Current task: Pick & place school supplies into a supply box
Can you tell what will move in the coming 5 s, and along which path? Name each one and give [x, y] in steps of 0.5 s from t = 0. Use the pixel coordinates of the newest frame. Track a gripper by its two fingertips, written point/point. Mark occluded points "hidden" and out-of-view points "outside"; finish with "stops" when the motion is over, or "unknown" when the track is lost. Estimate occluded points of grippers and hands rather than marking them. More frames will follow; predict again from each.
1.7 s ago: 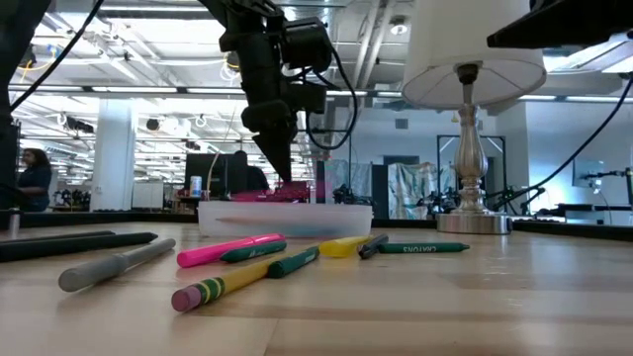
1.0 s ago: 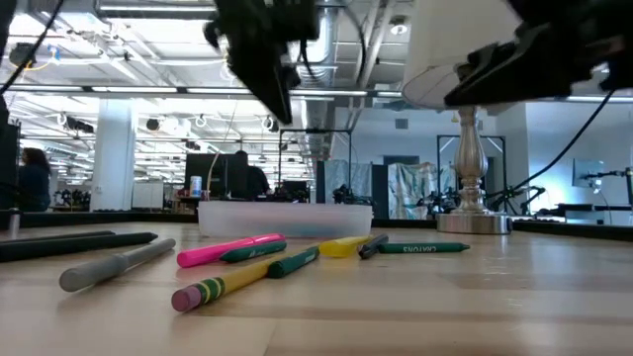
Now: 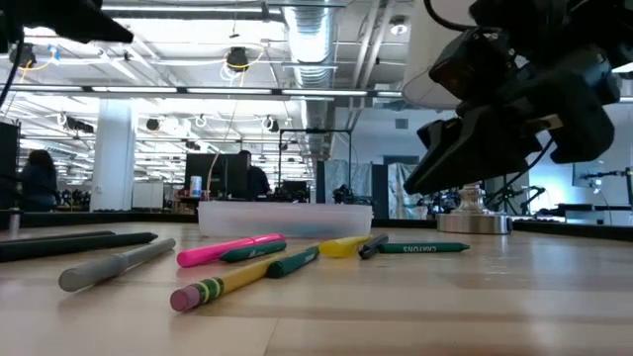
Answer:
green crayon: [423, 247] [423, 247] [422, 247] [423, 243] [426, 237] [408, 223] [358, 195] [308, 168] hidden hidden hidden
robot's left gripper: [133, 36]/[124, 32] [135, 38]/[128, 36] [135, 38]/[128, 36] [134, 40]/[128, 38] [134, 40]/[128, 38] [134, 40]/[127, 39] [134, 41]/[128, 39] [134, 41]/[127, 40] [133, 42]/[126, 41] [90, 43]/[67, 34] [113, 130]/[104, 125]
robot's right gripper: [418, 190]/[407, 190] [425, 234]/[414, 232] [424, 248]/[415, 247] [428, 255]/[426, 255] [427, 252]/[426, 252] [417, 193]/[416, 193] [338, 128]/[338, 128] [304, 168]/[305, 168] [307, 173]/[310, 172] [311, 162]/[313, 159] [334, 141]/[335, 139]

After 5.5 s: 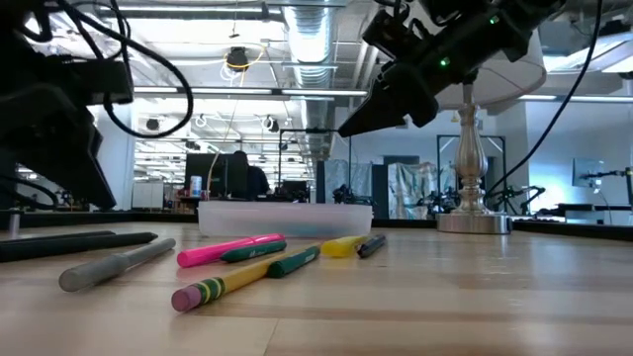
black pen: [55, 238] [55, 238] [55, 238] [55, 238] [59, 238] [60, 238] [57, 238] [54, 238] [53, 238] [109, 213] [177, 182]
robot's left gripper: [113, 205]/[110, 206] [110, 210]/[107, 209] [105, 212]/[104, 211] [78, 227]/[77, 224] [92, 229]/[92, 226] [96, 255]/[92, 256] [48, 251]/[30, 253] [24, 253]/[5, 255] [29, 253]/[23, 254] [57, 249]/[54, 249] [125, 200]/[123, 201]
robot's right gripper: [340, 133]/[341, 131] [342, 136]/[343, 134] [343, 137]/[344, 135] [343, 137]/[344, 135] [346, 141]/[346, 139] [347, 143]/[347, 141] stops

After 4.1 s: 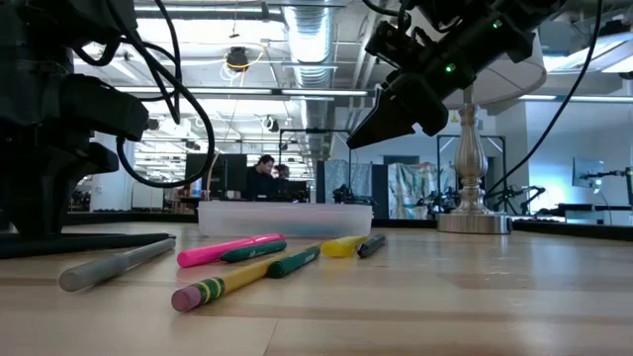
black pen: [53, 238] [122, 207] [191, 175] [249, 156] [261, 181] [265, 194] hidden hidden hidden hidden hidden
robot's left gripper: [38, 252]/[29, 253] [64, 247]/[61, 249] [149, 184]/[147, 186] [263, 150]/[263, 151] [268, 187]/[269, 187] [269, 194]/[269, 195] [268, 177]/[268, 179] [229, 106]/[225, 105] [186, 69]/[179, 68] [160, 56]/[151, 53] [147, 45]/[136, 40]
robot's right gripper: [349, 145]/[349, 143] [349, 145]/[349, 143] [349, 146]/[350, 144] [353, 151]/[353, 148] [356, 144]/[355, 141] [362, 145]/[360, 141] [367, 147]/[362, 145] [381, 212]/[371, 208] [372, 220]/[361, 214] stops

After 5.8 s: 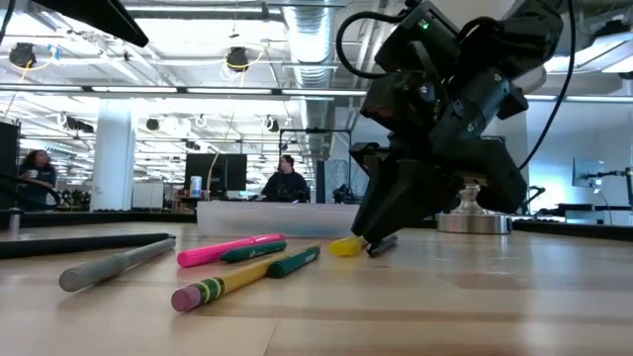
black pen: [382, 245] [397, 246] [423, 247] [431, 247] [429, 247] [423, 246] [424, 244] [435, 243] [452, 240] [381, 175] [331, 144]
robot's left gripper: [146, 43]/[135, 38] [146, 43]/[134, 38] [145, 44]/[134, 39] [144, 46]/[132, 41] [144, 46]/[132, 42] [144, 46]/[132, 41] [144, 46]/[132, 42] [143, 46]/[132, 42] [133, 87]/[122, 86] [128, 114]/[119, 119] [131, 111]/[123, 116]
robot's right gripper: [367, 240]/[357, 235] [376, 239]/[366, 235] [390, 235]/[379, 232] [424, 216]/[413, 214] [430, 240]/[418, 238] [436, 244]/[425, 241] [438, 247]/[430, 246] [454, 252]/[453, 252] [466, 241]/[465, 241] [392, 178]/[392, 178] [320, 141]/[320, 141]

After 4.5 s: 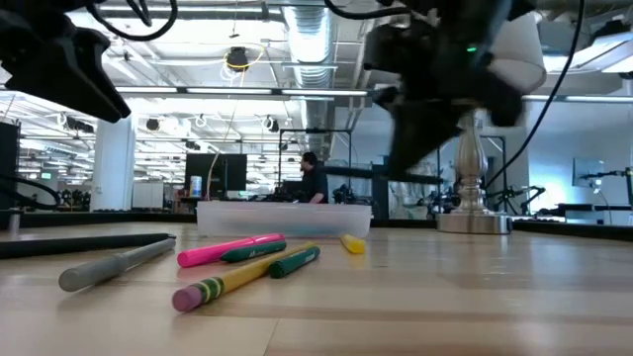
black pen: [81, 244] [81, 244] [81, 244] [81, 244] [81, 244] [81, 244] [81, 244] [81, 244] [81, 244] [83, 243] [67, 241]
black pen: [381, 175] [331, 144] [301, 128] [305, 133] [295, 166] hidden hidden hidden hidden hidden hidden
robot's left gripper: [128, 114]/[119, 119] [131, 111]/[123, 116] [132, 111]/[123, 116] [139, 103]/[133, 108] [140, 102]/[134, 107] [140, 102]/[134, 107] [137, 115]/[132, 116] [139, 150]/[130, 146] [144, 229]/[136, 230] [110, 259]/[98, 259] [44, 243]/[19, 242]
robot's right gripper: [392, 178]/[392, 178] [320, 141]/[320, 141] [305, 132]/[305, 132] [307, 139]/[307, 139] [297, 170]/[298, 170] [300, 178]/[303, 178] [301, 163]/[306, 162] [327, 152]/[330, 149] [333, 156]/[336, 153] [336, 160]/[339, 156] [338, 162]/[341, 158]

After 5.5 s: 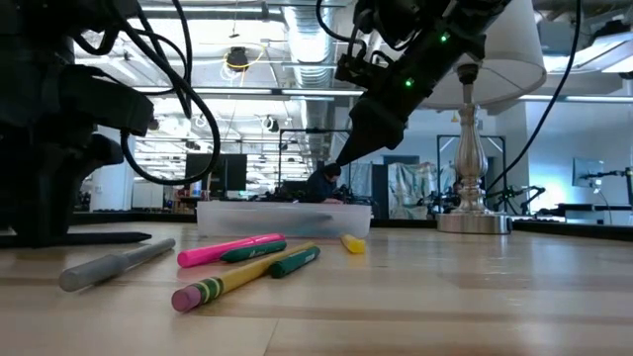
black pen: [71, 239] [75, 236] [90, 229] [180, 193] [255, 165] [267, 174] [270, 195] [274, 217] [275, 225] stops
robot's left gripper: [54, 243]/[37, 246] [62, 238]/[57, 240] [85, 231]/[81, 233] [173, 175]/[171, 177] [255, 168]/[255, 170] [267, 175]/[268, 176] [266, 174]/[267, 177] [256, 169]/[253, 174] [202, 115]/[201, 122] [163, 90]/[163, 94] [161, 88]/[161, 93]
robot's right gripper: [339, 163]/[341, 159] [338, 160]/[339, 155] [340, 157]/[338, 151] [345, 160]/[343, 153] [349, 163]/[347, 156] [353, 166]/[351, 159] [355, 167]/[353, 160] [353, 168]/[352, 164] [349, 168]/[356, 170] [353, 181]/[362, 187] [349, 194]/[360, 199]

